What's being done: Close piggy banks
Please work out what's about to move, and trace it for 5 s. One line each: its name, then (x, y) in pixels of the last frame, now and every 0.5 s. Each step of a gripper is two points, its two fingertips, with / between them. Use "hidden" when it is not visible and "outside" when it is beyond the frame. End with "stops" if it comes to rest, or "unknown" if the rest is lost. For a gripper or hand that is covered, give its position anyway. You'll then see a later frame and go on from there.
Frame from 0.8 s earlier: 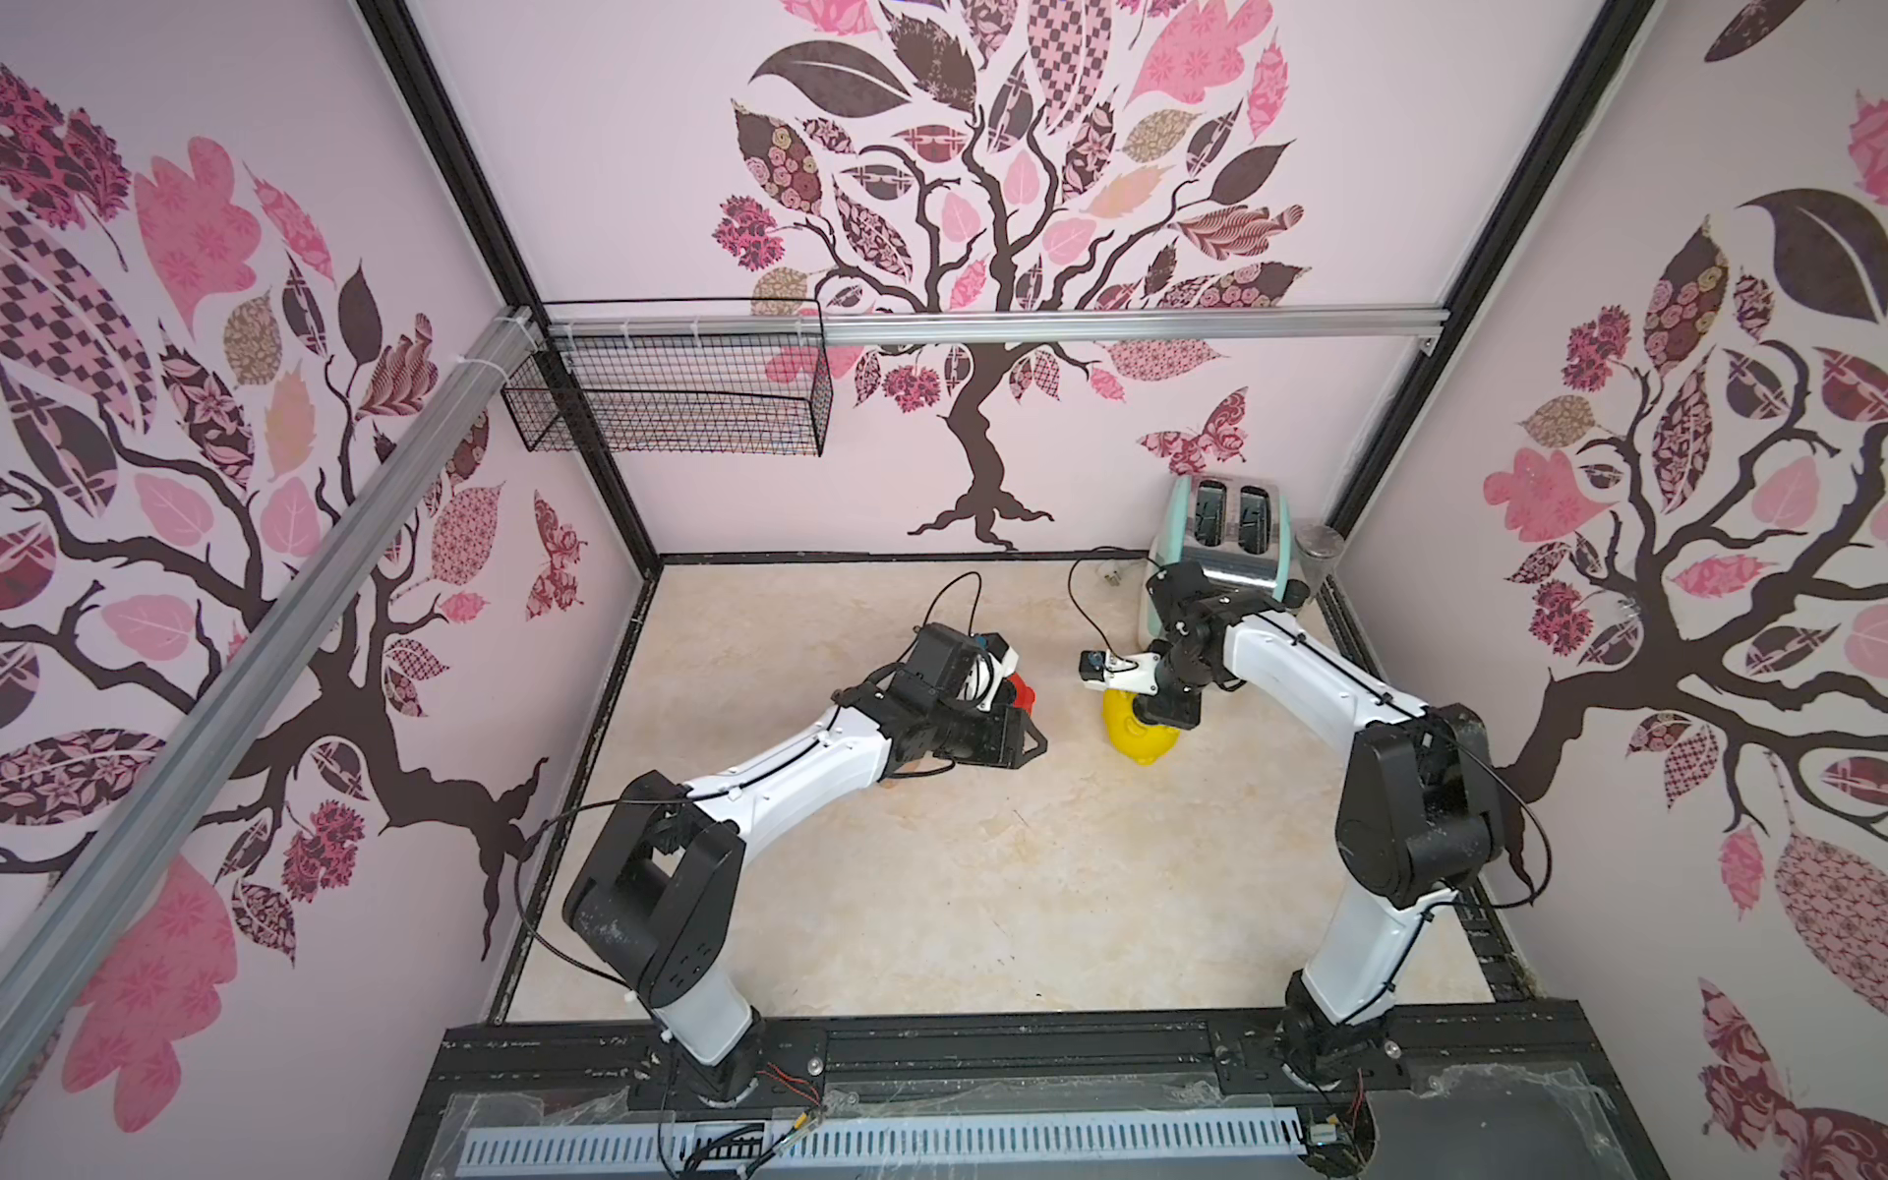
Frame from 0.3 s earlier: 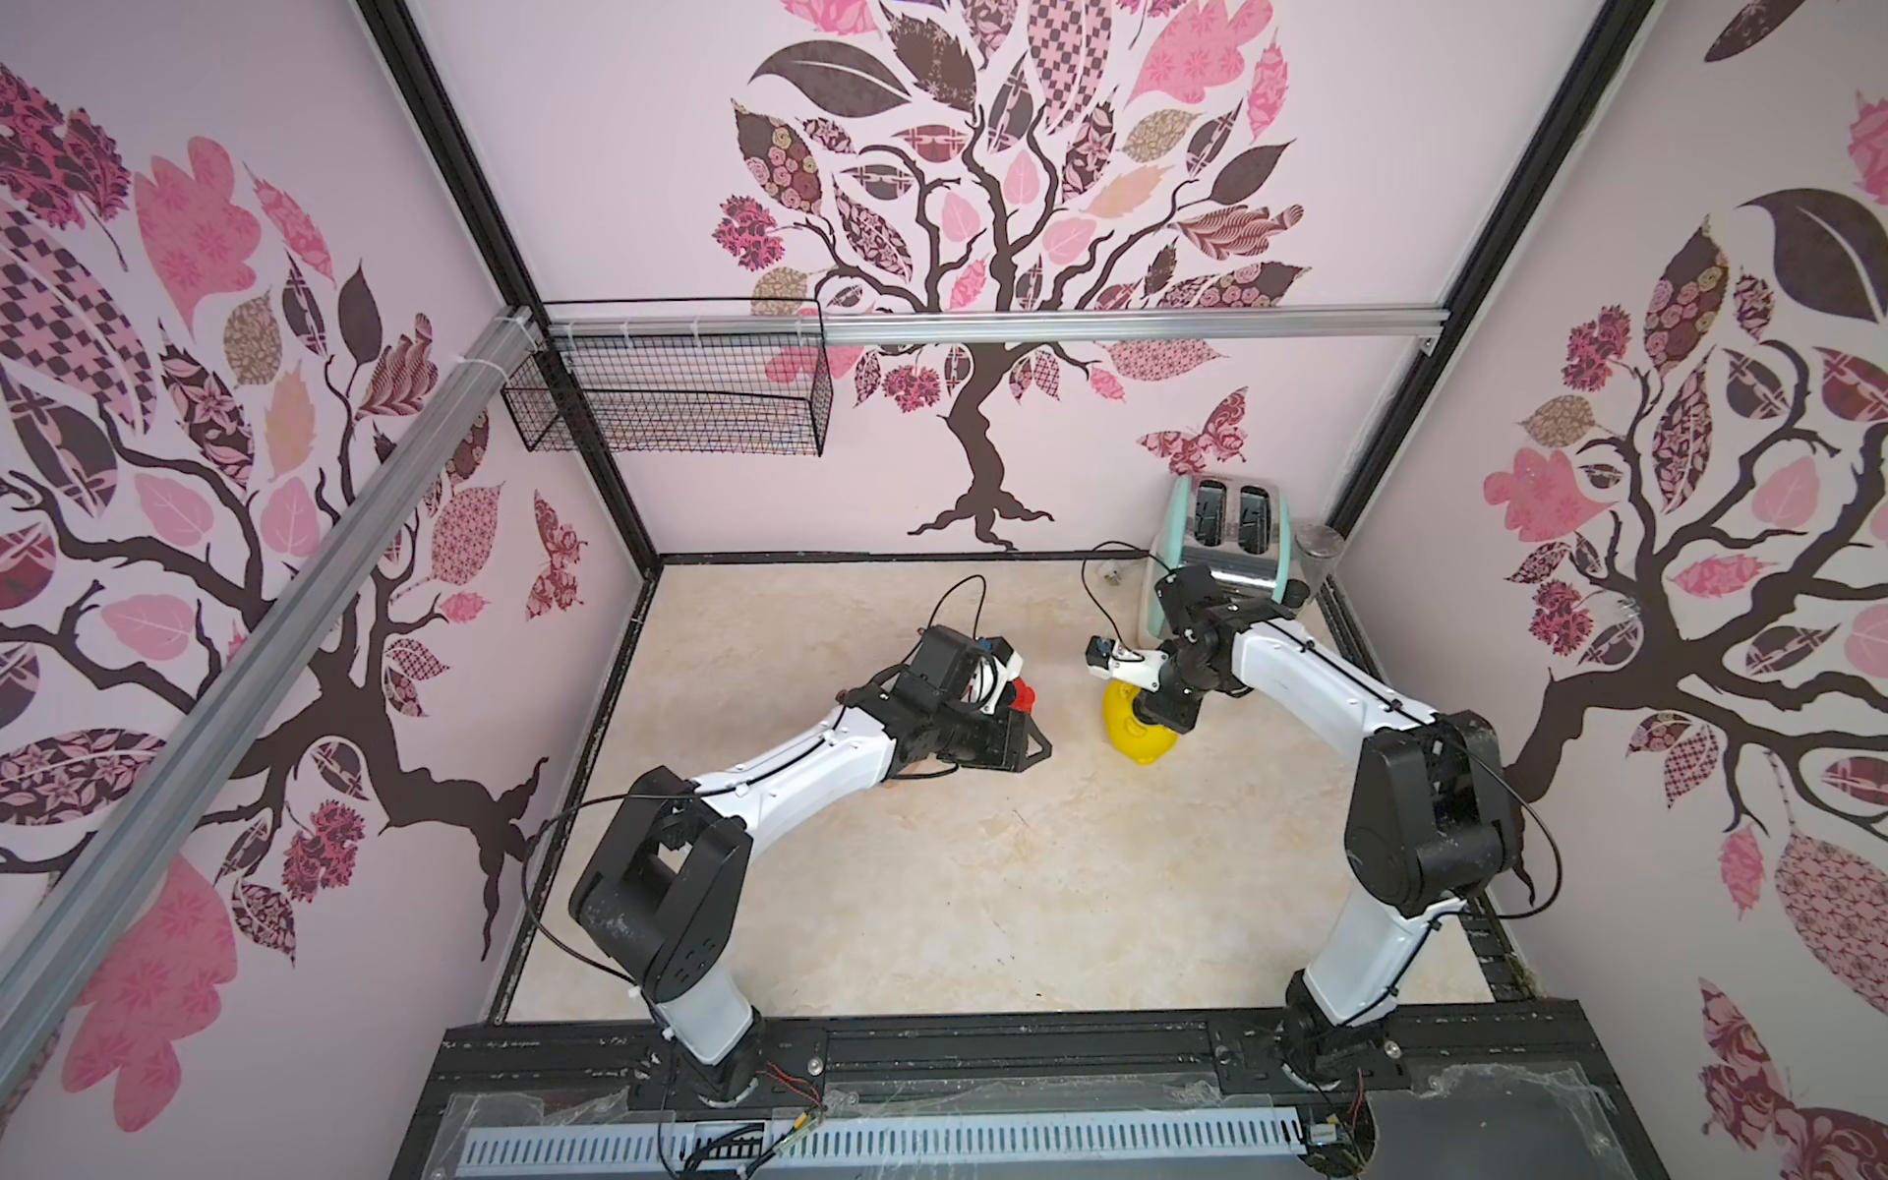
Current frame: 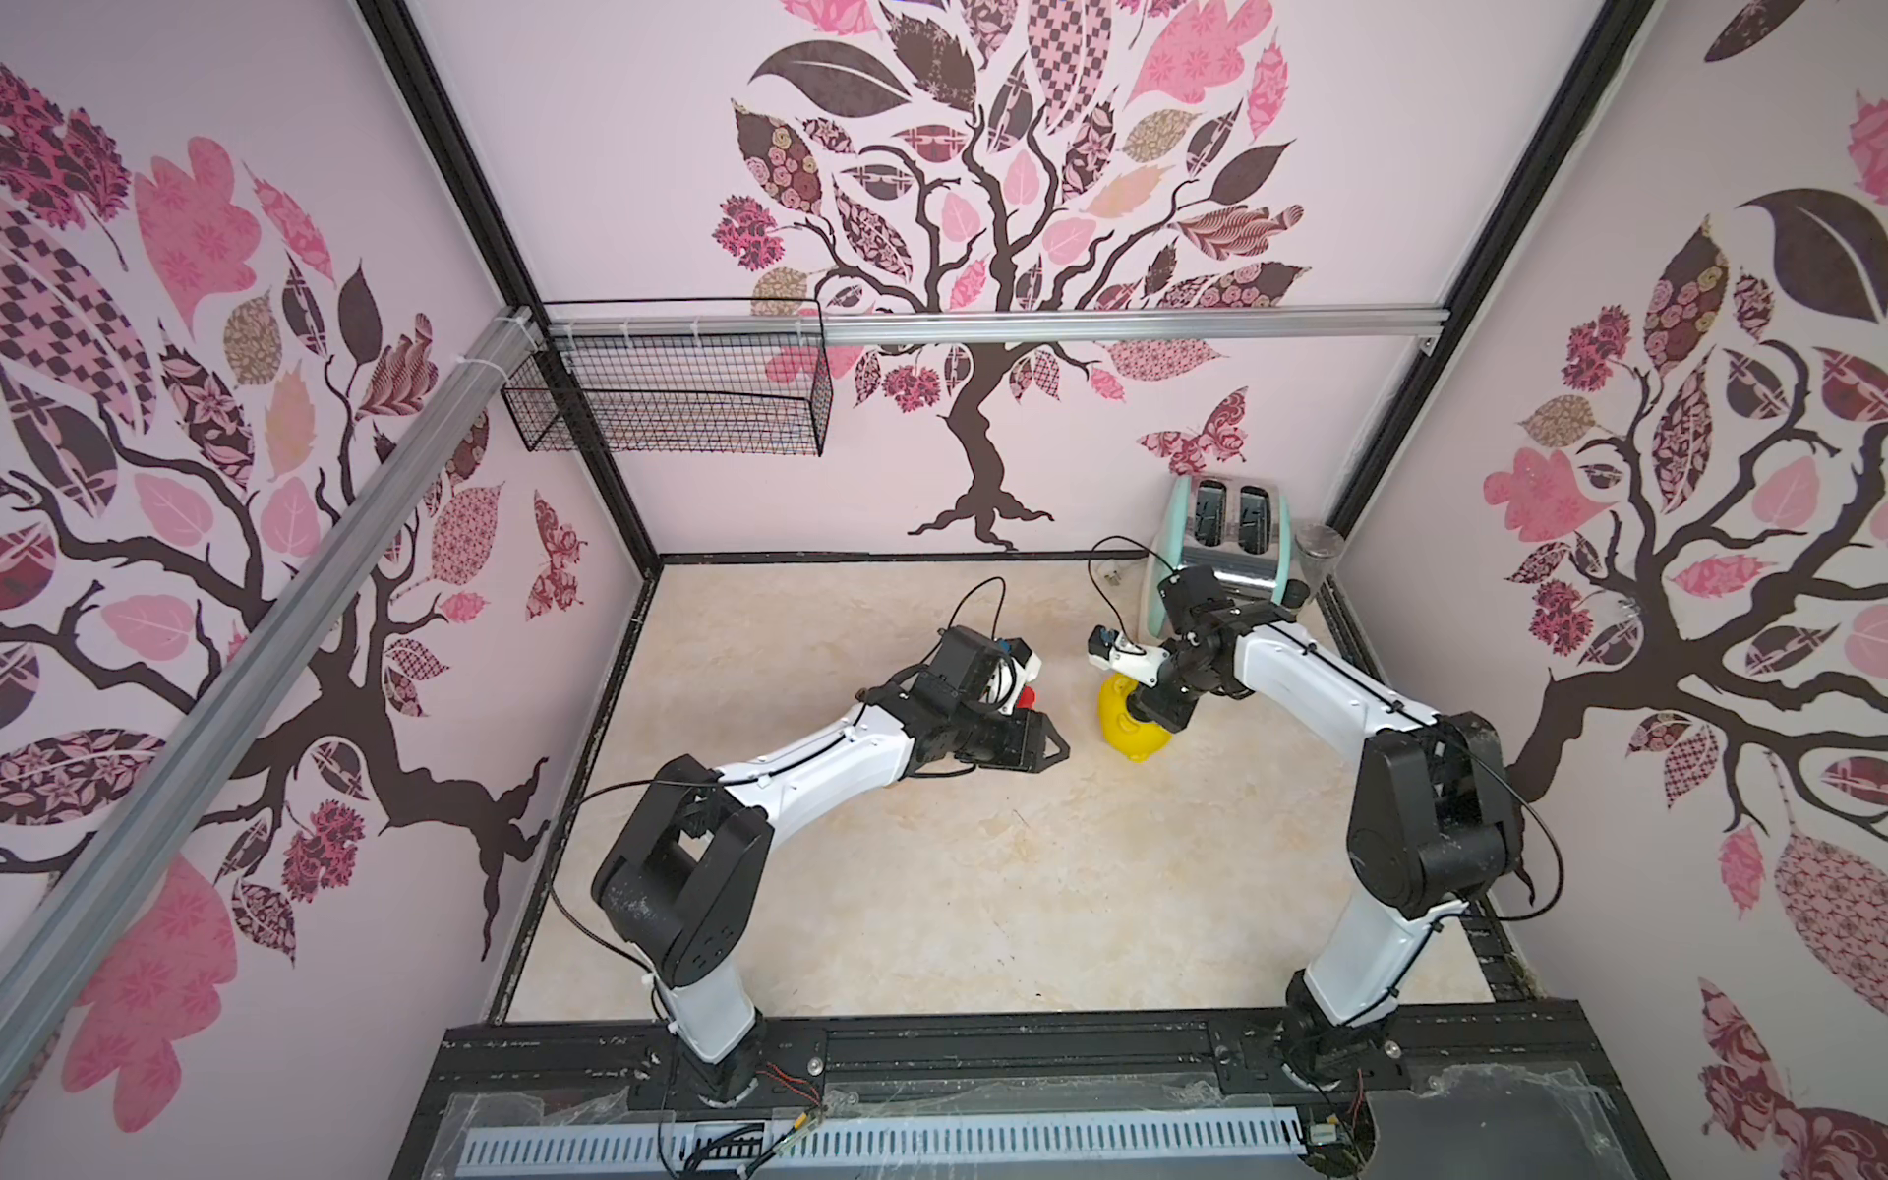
robot's left gripper: (1037, 752)/(1067, 753) (1087, 735)/(1115, 736) (1093, 726)/(1124, 724) (1102, 705)/(1130, 703) stops

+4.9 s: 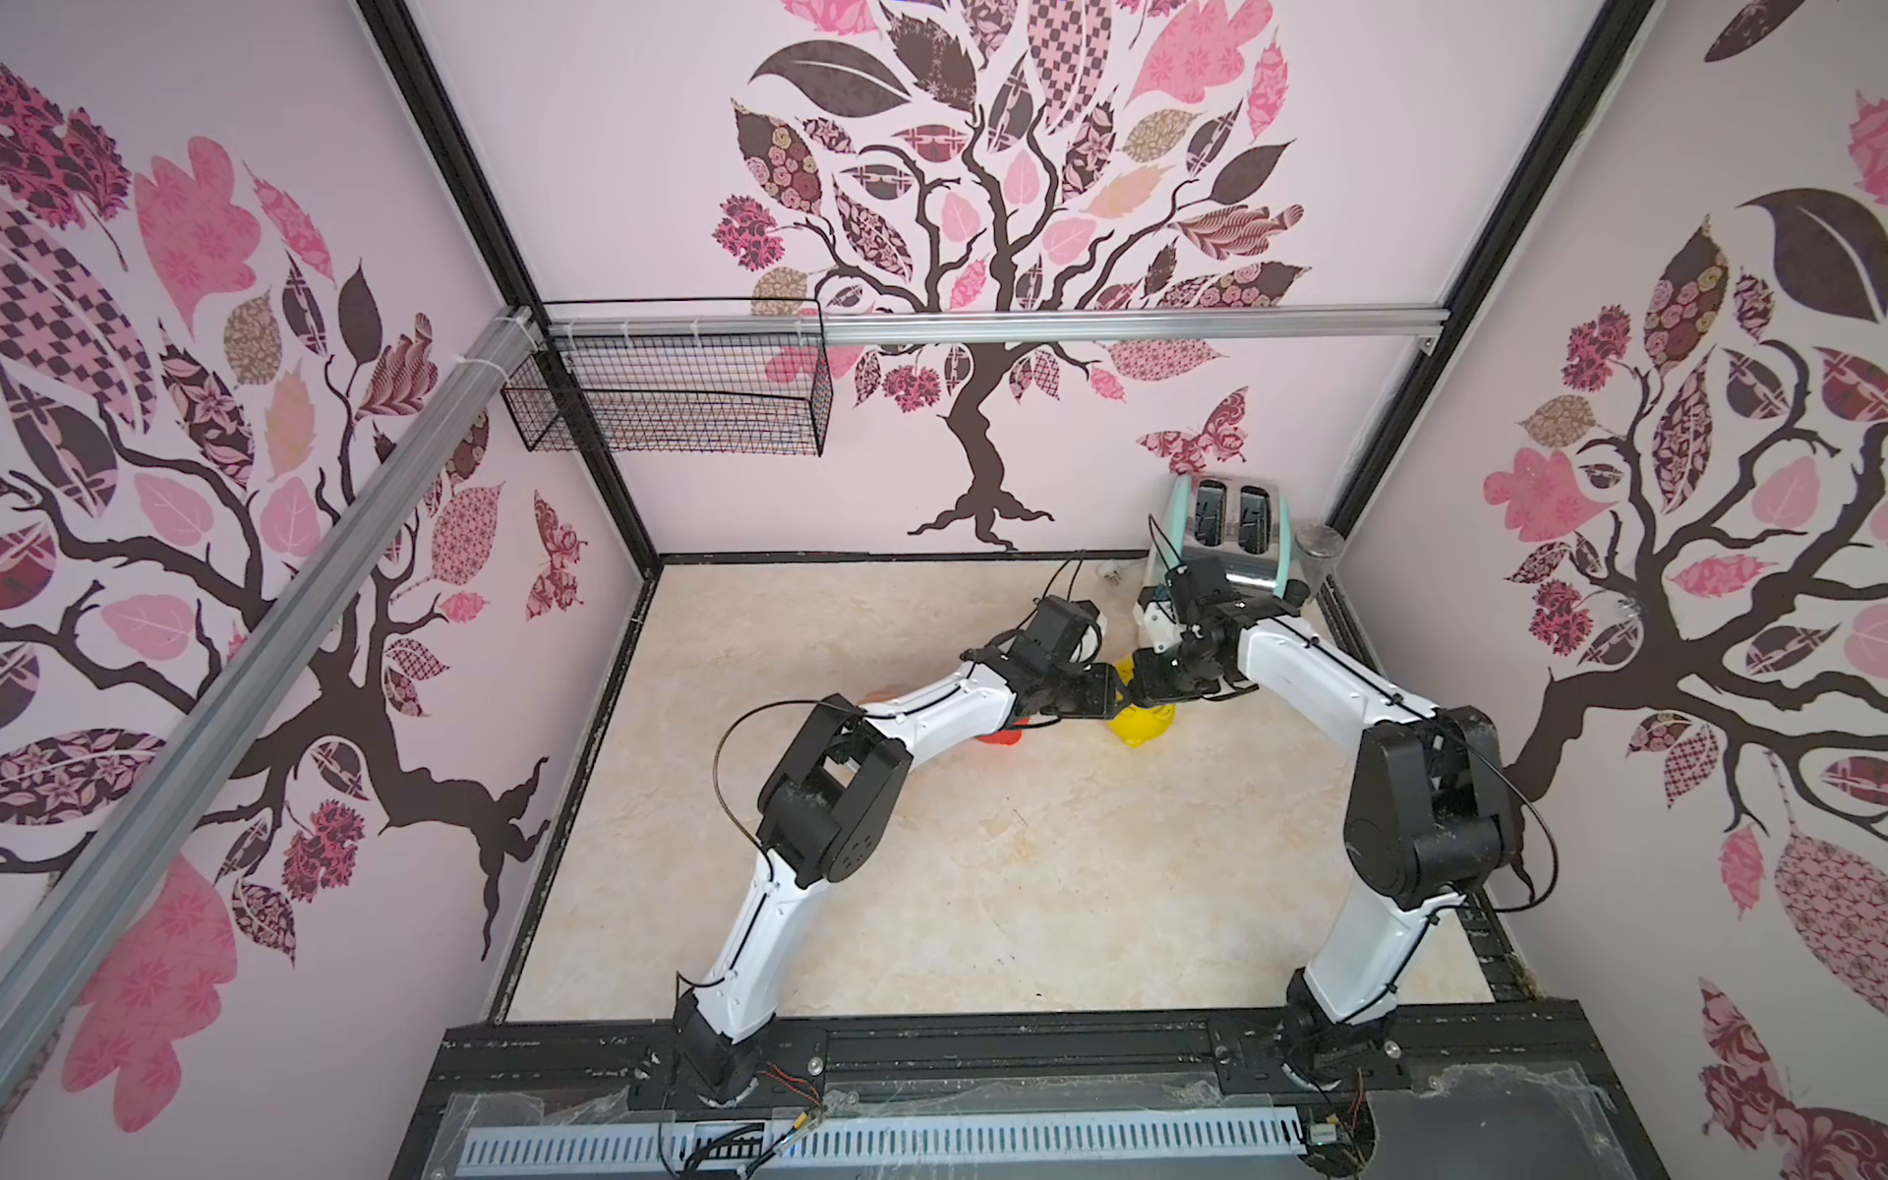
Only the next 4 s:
robot's left gripper: (1105, 699)/(1127, 699) (1102, 671)/(1127, 670) (934, 641)/(997, 647) (742, 737)/(821, 730) (690, 768)/(765, 750) (699, 729)/(764, 714) (711, 705)/(779, 695) stops
robot's right gripper: (1132, 688)/(1147, 686) (1143, 658)/(1177, 652) (1192, 660)/(1270, 653) (1240, 733)/(1317, 754) (1247, 753)/(1322, 777) (1271, 728)/(1340, 755) (1237, 705)/(1305, 718) (1217, 702)/(1285, 710) (1216, 703)/(1283, 710)

